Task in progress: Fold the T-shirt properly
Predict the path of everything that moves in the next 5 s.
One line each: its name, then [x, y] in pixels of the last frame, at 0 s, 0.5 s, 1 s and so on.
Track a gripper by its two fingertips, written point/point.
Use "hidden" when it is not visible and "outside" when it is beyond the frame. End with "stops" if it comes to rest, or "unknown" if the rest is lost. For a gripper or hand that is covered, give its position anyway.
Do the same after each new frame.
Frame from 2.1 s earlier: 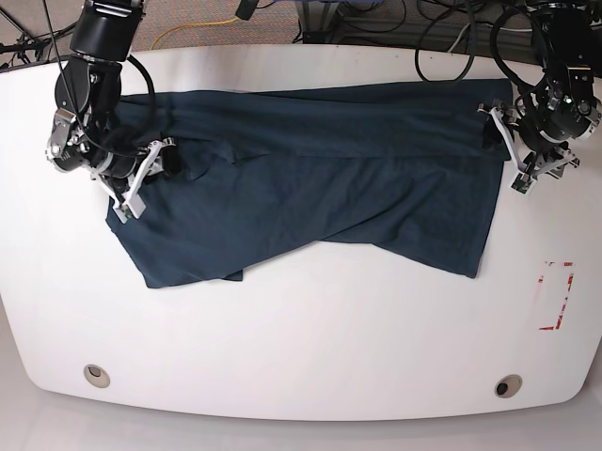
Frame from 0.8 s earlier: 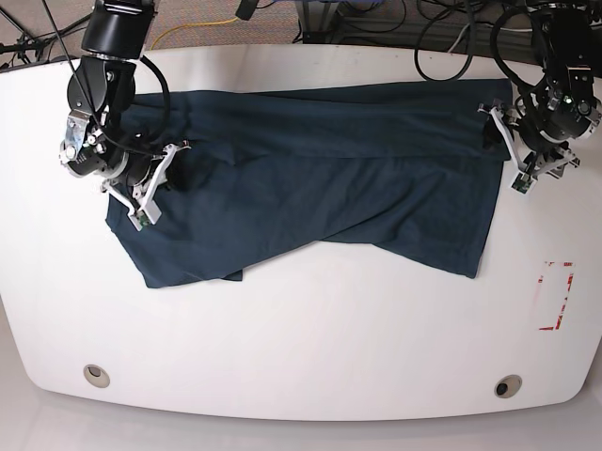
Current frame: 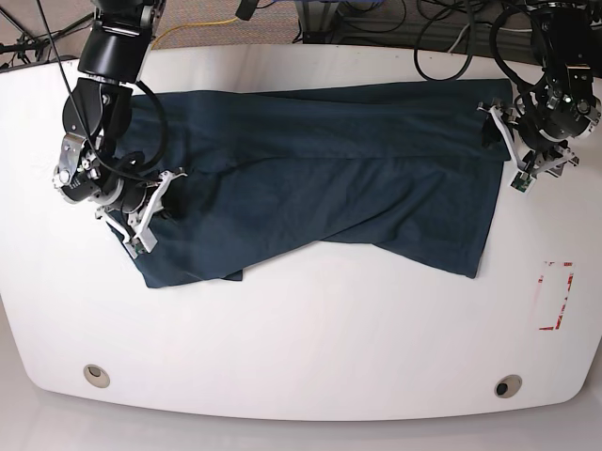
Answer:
dark blue T-shirt: [307, 176] [307, 176] [307, 176] [307, 176] [308, 175] [312, 172] [317, 168] [323, 163] stops
robot's left gripper: [519, 171]/[487, 153] [518, 167]/[487, 149] [510, 166]/[478, 149] [489, 147]/[458, 130] [490, 142]/[460, 126] [494, 137]/[464, 121] [503, 126]/[475, 106] [515, 135]/[487, 111] [568, 193]/[534, 181] [562, 243]/[528, 250] [535, 241]/[503, 249]
robot's right gripper: [173, 218]/[172, 218] [175, 229]/[168, 231] [163, 216]/[131, 226] [146, 245]/[114, 251] [149, 281]/[120, 281] [161, 285]/[133, 284] [163, 285]/[135, 284] [183, 279]/[155, 278] [192, 279]/[182, 279] [187, 276]/[184, 276] [180, 274]/[178, 274]

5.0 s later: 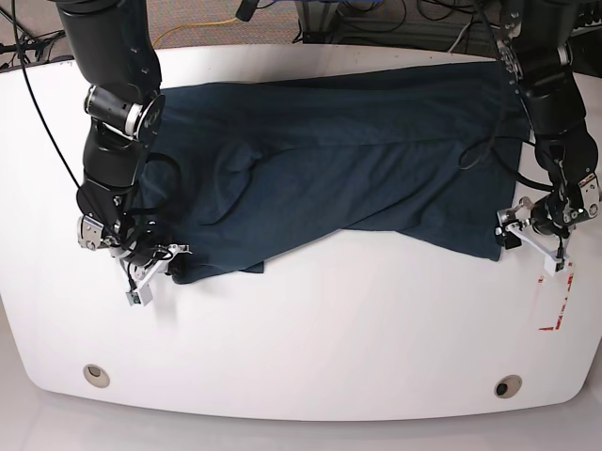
dark blue T-shirt: [325, 163] [325, 163] [324, 164] [321, 167] [313, 178] [311, 172] [313, 156] [315, 148] stops
robot's left gripper: [535, 241]/[503, 249] [520, 249]/[488, 255] [499, 258]/[487, 261] [494, 257]/[493, 257] [516, 270]/[515, 270] [516, 253]/[515, 253] [524, 202]/[523, 202] [522, 155]/[521, 155] [533, 147]/[514, 140] [533, 157]/[511, 149] [534, 153]/[511, 145]
robot's right gripper: [180, 274]/[178, 274] [180, 274]/[177, 274] [180, 274]/[178, 274] [176, 271]/[174, 271] [143, 284]/[142, 284] [123, 259]/[122, 260] [121, 210]/[119, 211] [124, 179]/[105, 184] [126, 182]/[86, 186] [150, 214]/[117, 216] [161, 219]/[132, 218]

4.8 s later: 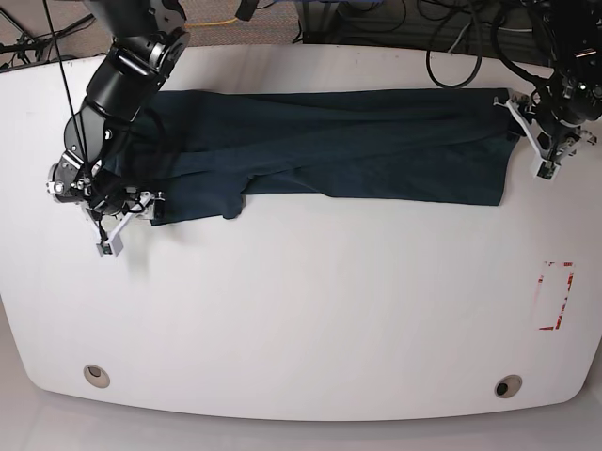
dark blue T-shirt: [315, 148] [315, 148] [315, 148] [311, 143] [305, 141] [303, 141] [303, 141] [303, 141] [302, 141] stops
robot's left gripper: [534, 155]/[512, 147] [532, 150]/[510, 141] [532, 150]/[510, 142] [528, 149]/[506, 140] [511, 147]/[489, 137] [510, 146]/[489, 136] [510, 140]/[488, 131] [507, 156]/[485, 146] [479, 162]/[457, 153] [484, 155]/[463, 147] [485, 166]/[463, 157]
robot's right gripper: [157, 217]/[128, 217] [180, 222]/[151, 221] [176, 218]/[175, 218] [149, 204]/[147, 205] [145, 156]/[143, 157] [138, 122]/[136, 122] [128, 119]/[101, 123] [130, 132]/[104, 135] [141, 141]/[126, 142] [94, 126]/[86, 125] [98, 136]/[89, 136]

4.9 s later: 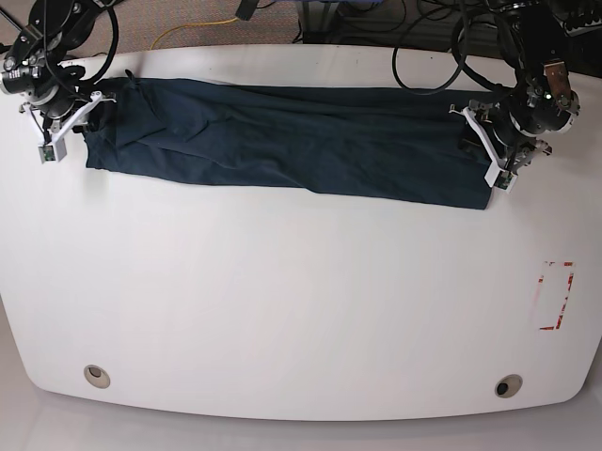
dark blue T-shirt: [298, 141] [297, 141] [297, 141] [296, 141] [295, 142] [294, 142] [279, 142] [250, 143] [231, 144] stops
robot's left gripper: [485, 162]/[463, 153] [498, 168]/[475, 160] [507, 173]/[468, 160] [529, 167]/[491, 162] [502, 163]/[469, 161] [471, 165]/[454, 164] [464, 176]/[462, 175] [354, 178]/[351, 176] [302, 173]/[300, 171] [284, 169]/[267, 148] [281, 196]/[259, 163]
robot's right gripper: [91, 131]/[82, 132] [142, 143]/[133, 144] [155, 145]/[147, 145] [152, 148]/[144, 148] [152, 148]/[144, 148] [152, 148]/[144, 148] [152, 148]/[144, 149] [152, 148]/[144, 148] [152, 150]/[144, 150] stops

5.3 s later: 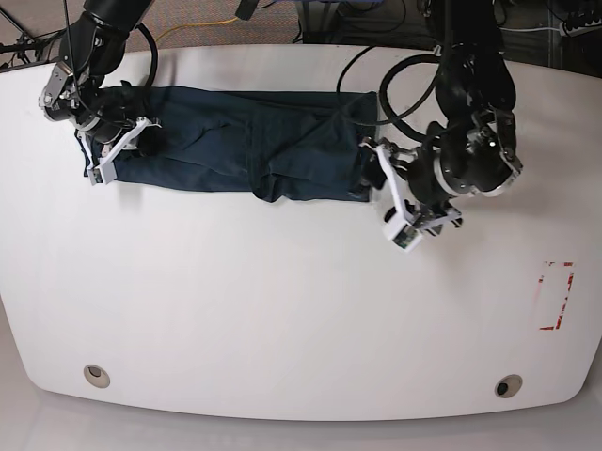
robot's left gripper: [373, 221]/[345, 197] [398, 215]/[393, 211] [352, 197]/[347, 193] [303, 157]/[301, 150] [296, 163]/[295, 156] [345, 185]/[342, 180] [302, 146]/[300, 140] [243, 121]/[242, 114] [308, 166]/[306, 160] [366, 166]/[361, 161] [366, 157]/[362, 154]
robot's right gripper: [152, 156]/[144, 156] [153, 157]/[145, 157] [156, 158]/[148, 158] [155, 157]/[148, 157] [156, 157]/[148, 157] [156, 157]/[148, 157] [156, 157]/[148, 157] [156, 157]/[148, 157] [156, 157]/[148, 158] [155, 165]/[130, 167] [90, 175]/[52, 166]

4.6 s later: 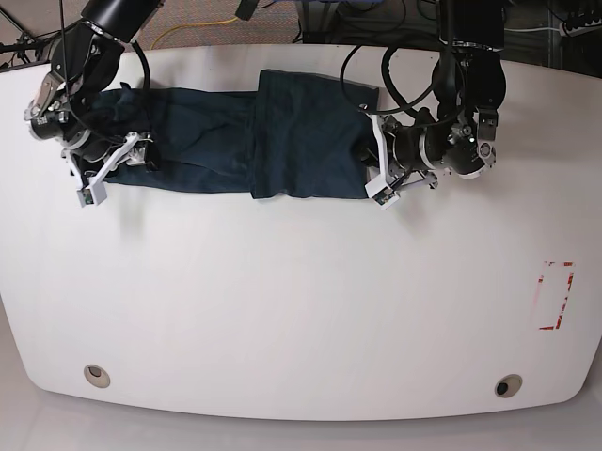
dark blue T-shirt: [230, 137] [228, 137] [228, 137] [229, 137] [232, 136] [230, 140] [223, 148] [217, 156] [219, 159] [226, 158] [227, 158]
robot's left gripper: [362, 166]/[357, 161] [367, 157]/[362, 154] [373, 160]/[369, 156] [373, 160]/[369, 157] [374, 161]/[370, 157] [367, 161]/[362, 157] [318, 176]/[313, 174] [292, 180]/[288, 178] stops
robot's right gripper: [154, 173]/[121, 176] [82, 177]/[46, 167] [67, 160]/[46, 142] [91, 169]/[72, 150] [123, 160]/[97, 147] [110, 143]/[107, 142] [113, 174]/[108, 175] [187, 180]/[183, 181] [189, 186]/[185, 187] [250, 185]/[245, 187] [263, 187]/[231, 202]

